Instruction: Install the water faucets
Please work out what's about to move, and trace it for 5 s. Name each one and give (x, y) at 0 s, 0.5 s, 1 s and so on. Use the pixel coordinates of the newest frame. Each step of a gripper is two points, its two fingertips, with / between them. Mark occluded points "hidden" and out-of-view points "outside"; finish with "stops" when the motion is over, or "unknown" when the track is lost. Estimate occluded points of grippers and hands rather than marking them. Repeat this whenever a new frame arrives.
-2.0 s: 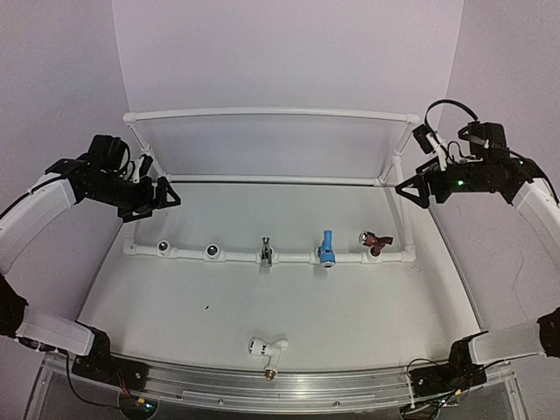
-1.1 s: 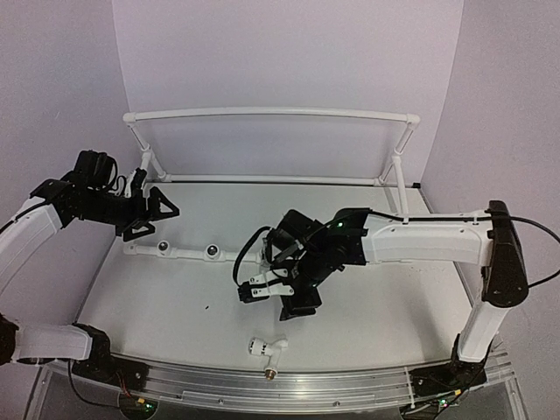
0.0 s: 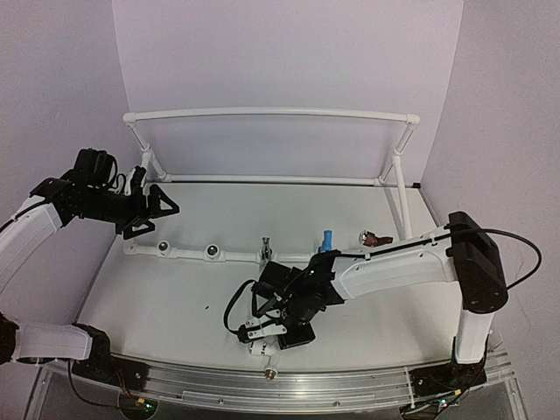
white plastic faucet: (269, 354) (266, 347) (253, 310) (249, 244) (240, 234) (238, 234) (239, 234) (240, 236) (242, 230) (233, 196) (227, 184)
left gripper: (178, 210)/(155, 228) (179, 209)/(156, 227) (182, 204)/(163, 222) (181, 191)/(180, 211) (203, 204)/(202, 221) (228, 222)/(222, 233) (232, 219)/(220, 228) (235, 220)/(220, 228) (238, 215)/(222, 224) (227, 183)/(214, 197) (220, 172)/(210, 188)
right gripper: (277, 339)/(282, 348) (277, 335)/(282, 344) (268, 298)/(271, 306) (267, 233)/(269, 247) (258, 225)/(259, 238) (256, 225)/(256, 237) (255, 226)/(256, 238) (255, 227)/(256, 239) (261, 238)/(266, 244) (262, 219)/(267, 223) (254, 207)/(258, 212)

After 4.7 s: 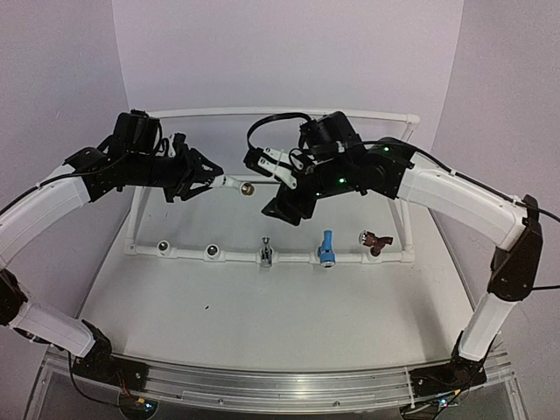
white plastic faucet: (229, 183) (226, 184) (224, 185) (224, 186) (225, 187) (235, 181) (242, 152) (233, 128) (230, 130) (230, 135) (231, 137)
left gripper: (222, 171)/(211, 186) (219, 173)/(209, 188) (217, 174)/(208, 191) (216, 177)/(209, 193) (215, 170)/(203, 188) (208, 148)/(185, 166) (208, 144)/(198, 157) (218, 140)/(216, 153) (230, 140)/(230, 151) (234, 140)/(234, 150) (238, 140)/(238, 150)
right gripper: (262, 211)/(267, 214) (251, 205)/(254, 210) (241, 201)/(244, 209) (238, 201)/(243, 213) (241, 196)/(244, 209) (256, 175)/(253, 188) (267, 148)/(264, 158) (258, 130)/(257, 138) (255, 131)/(252, 140) (256, 136)/(253, 145) (257, 138)/(253, 148)

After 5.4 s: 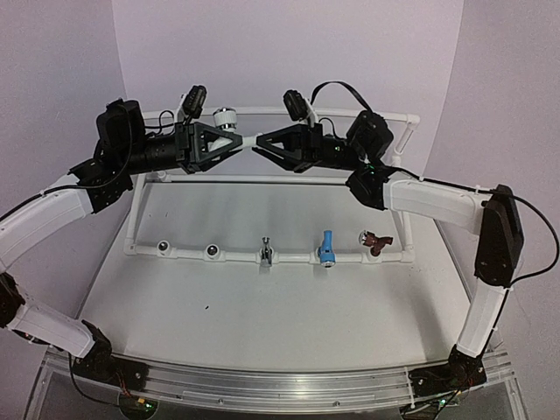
white plastic faucet: (231, 137) (229, 151) (205, 176) (189, 194) (190, 195) (190, 197) (190, 203) (184, 218) (171, 243) stops
white pipe frame with mounted faucets: (272, 184) (272, 184) (272, 184) (272, 184) (272, 184) (272, 187) (273, 199) stops
left gripper: (242, 139)/(242, 150) (237, 156)/(234, 164) (214, 181)/(207, 190) (198, 199)/(189, 208) (200, 200)/(190, 209) (200, 202)/(190, 211) (200, 210)/(190, 217) (193, 226)/(184, 233) (179, 253)/(169, 259) stops
right gripper: (256, 139)/(253, 149) (265, 143)/(259, 159) (312, 187)/(312, 196) (348, 223)/(352, 228) (357, 241)/(360, 250) (358, 257)/(361, 266) (355, 282)/(358, 291) (366, 265)/(368, 276) (389, 209)/(395, 213) (409, 207)/(415, 214) (402, 212)/(409, 219)

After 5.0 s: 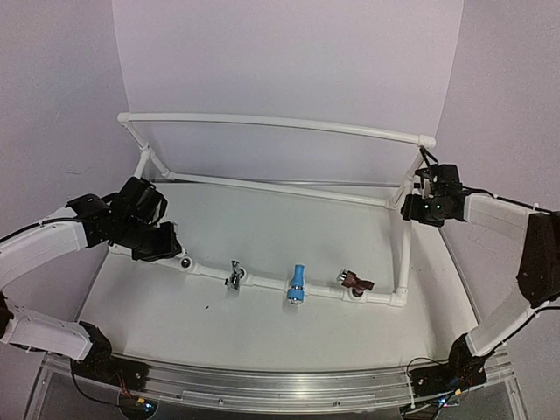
right gripper: (402, 211)/(409, 218) (400, 221)/(409, 227) stops

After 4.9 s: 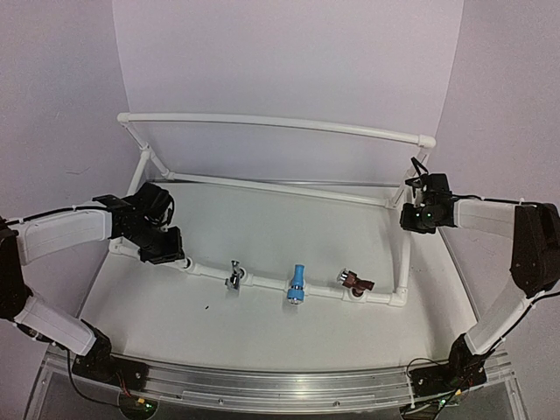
white plastic faucet: (173, 246) (174, 246) (175, 247) (177, 249) (179, 247) (183, 246) (187, 247) (191, 249) (195, 250) (196, 254) (196, 255)
left gripper: (185, 256)/(174, 261) (185, 255)/(175, 260) (186, 255)/(176, 261) (188, 260)/(178, 264) (189, 259)/(178, 262) (192, 258)/(181, 260) (194, 259)/(184, 260) (195, 260)/(186, 262) (197, 258)/(187, 262) (197, 260)/(185, 264) (197, 263)/(184, 267)

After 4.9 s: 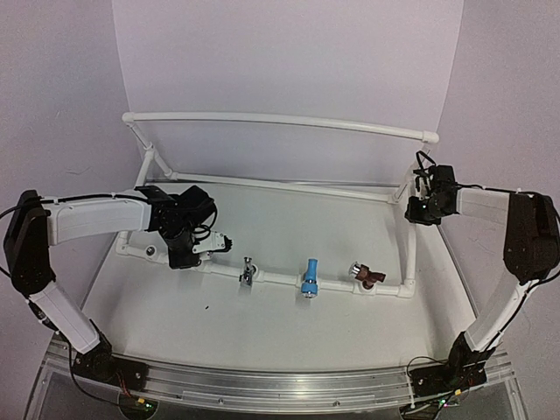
left gripper: (197, 263)/(184, 268) (200, 259)/(186, 265) (201, 258)/(187, 268) (202, 256)/(188, 271) (204, 257)/(189, 272) (208, 255)/(190, 269) (210, 219)/(191, 241) (198, 214)/(170, 223) (185, 221)/(149, 244) (192, 228)/(152, 254) (205, 234)/(162, 258)

